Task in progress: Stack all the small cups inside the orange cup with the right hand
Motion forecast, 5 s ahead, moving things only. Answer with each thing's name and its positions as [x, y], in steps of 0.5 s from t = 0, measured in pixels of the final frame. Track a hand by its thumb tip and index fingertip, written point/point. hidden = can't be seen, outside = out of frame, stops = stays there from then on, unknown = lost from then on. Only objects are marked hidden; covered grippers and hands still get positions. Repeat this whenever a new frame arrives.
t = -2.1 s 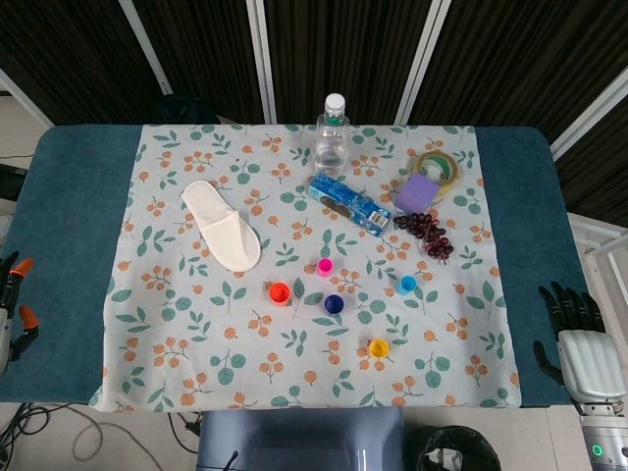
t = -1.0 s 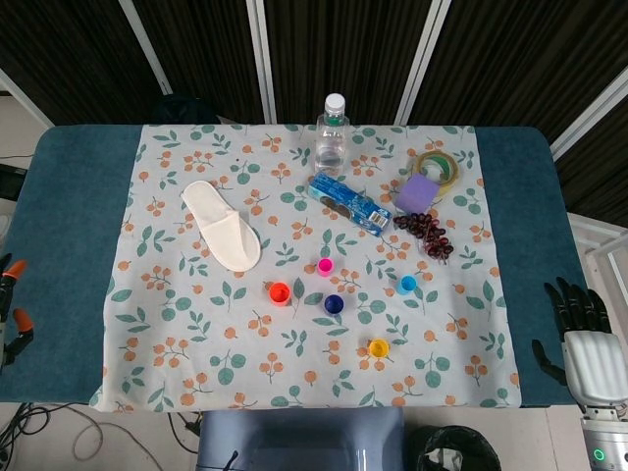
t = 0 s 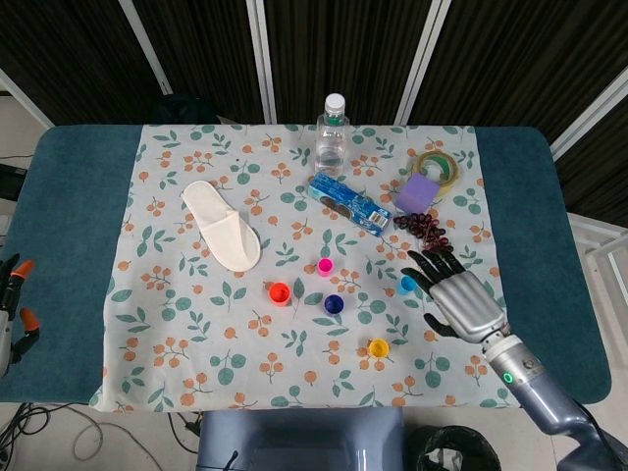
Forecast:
right robot hand: [426, 315]/[402, 271] [365, 314]/[348, 285] [345, 318]/[327, 288] [341, 318]/[321, 286] [341, 319]/[322, 287] [339, 318]/[321, 288] [336, 317]/[321, 292] stops

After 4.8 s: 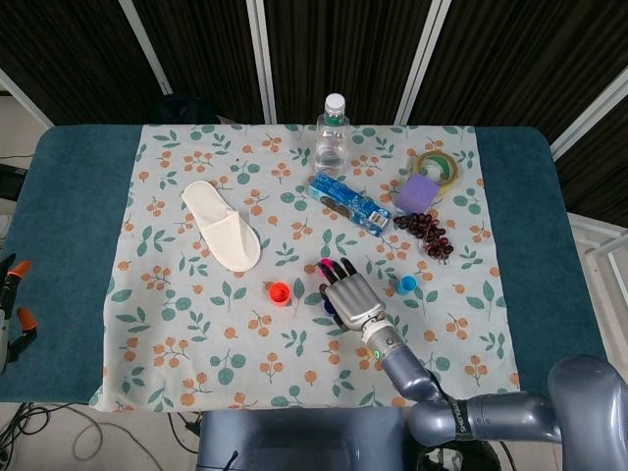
small dark blue cup: [334, 305] [330, 303] [309, 296] [291, 292] [280, 291] [274, 291] [276, 292] stops
left robot hand: [21, 309]/[28, 262] [22, 309]/[29, 261] [20, 308]/[28, 261] [17, 308]/[24, 260] [11, 309]/[17, 261] [6, 310]/[11, 262] stops
right robot hand: [337, 316]/[325, 296] [333, 313]/[321, 293] [313, 307]/[301, 286] [295, 303]/[281, 282] [284, 302]/[270, 281] [278, 302]/[266, 281] [280, 302]/[268, 282] [282, 305]/[257, 265] [303, 298]/[277, 251] [353, 306]/[326, 256] [388, 348]/[359, 296]

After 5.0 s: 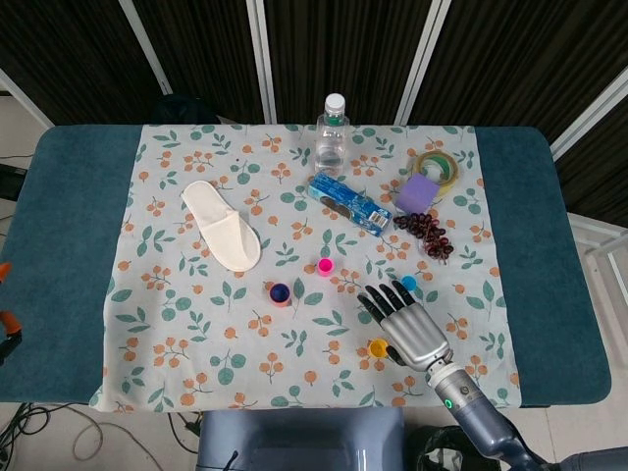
small yellow cup: [378, 348] [378, 348] [378, 348] [378, 348] [378, 348] [379, 349] [378, 349] [362, 322] [323, 295] [293, 286] [277, 289]
right robot hand: [388, 348]/[359, 296] [394, 362]/[364, 310] [391, 367]/[369, 323] [387, 362]/[370, 330] [385, 360]/[372, 335] [384, 360]/[373, 339] [383, 359]/[373, 338] [368, 333]/[356, 310] [328, 306]/[317, 283] [299, 297]/[288, 275] [282, 300]/[272, 278]

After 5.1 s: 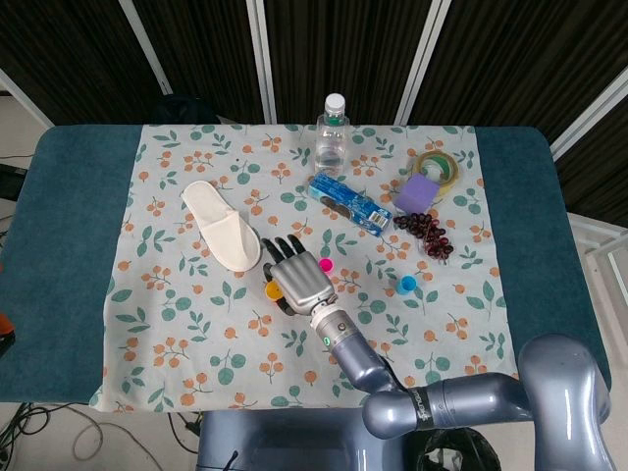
right robot hand: [280, 301]/[269, 279] [278, 300]/[267, 278] [282, 301]/[272, 279] [287, 304]/[274, 277] [304, 297]/[283, 247] [361, 287]/[345, 236] [405, 302]/[391, 252] [407, 297]/[399, 259] [409, 295]/[403, 270] [407, 296]/[402, 274] [406, 295]/[403, 276]

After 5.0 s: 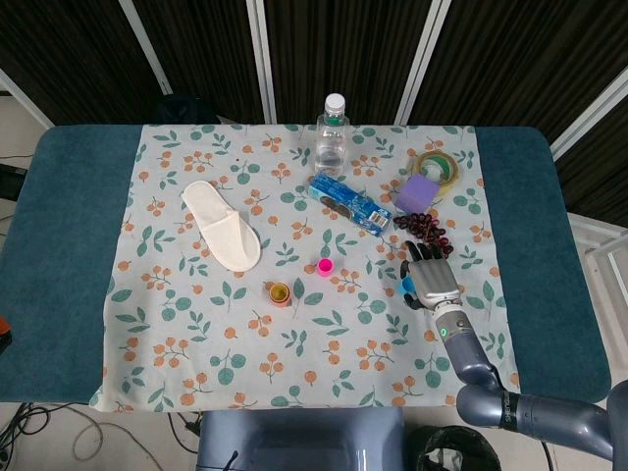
small light blue cup: [407, 286] [408, 287] [394, 284] [336, 284] [301, 289] [284, 288] [279, 290] stops
right robot hand: [406, 295]/[403, 276] [407, 295]/[404, 277] [394, 293]/[390, 274] [338, 296]/[330, 275] [304, 300]/[295, 279] [287, 298]/[279, 279] [282, 300]/[273, 280] [285, 300]/[274, 281] [289, 301]/[275, 272] [306, 285]/[289, 237] [339, 280]/[325, 240]

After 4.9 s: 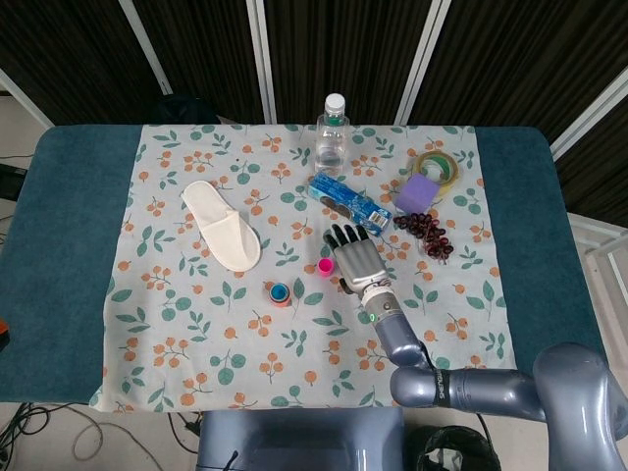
small pink cup: [325, 267] [325, 267] [325, 267] [325, 267] [326, 267] [322, 268] [309, 278] [291, 292] [283, 293] stops
right robot hand: [341, 280]/[327, 236] [330, 280]/[320, 254] [326, 276]/[318, 255] [325, 275]/[318, 256] [325, 275]/[320, 258] [321, 276]/[315, 261] [308, 287]/[301, 270] [292, 301]/[283, 283] [286, 302]/[276, 284] stops

